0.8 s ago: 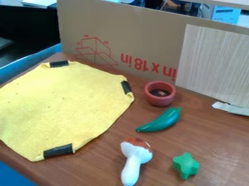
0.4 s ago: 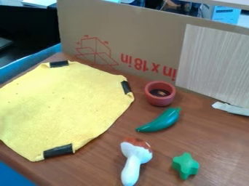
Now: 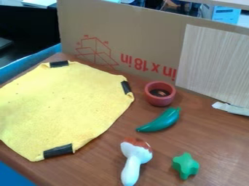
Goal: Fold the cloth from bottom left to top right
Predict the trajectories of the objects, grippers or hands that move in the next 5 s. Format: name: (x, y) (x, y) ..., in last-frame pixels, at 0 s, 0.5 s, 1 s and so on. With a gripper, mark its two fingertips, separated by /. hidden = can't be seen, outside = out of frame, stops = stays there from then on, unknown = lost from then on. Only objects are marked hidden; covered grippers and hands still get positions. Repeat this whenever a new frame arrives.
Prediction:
yellow cloth with black tape: (58, 106) (58, 106) (58, 106) (58, 106) (58, 106) (59, 106) (61, 106) (69, 105) (80, 103) (90, 102) (94, 101)
black robot gripper: outside outside outside outside outside outside (5, 86)/(15, 87) (29, 85)/(39, 84) (70, 82)/(77, 80) (105, 82)/(113, 80) (115, 93)/(129, 89)

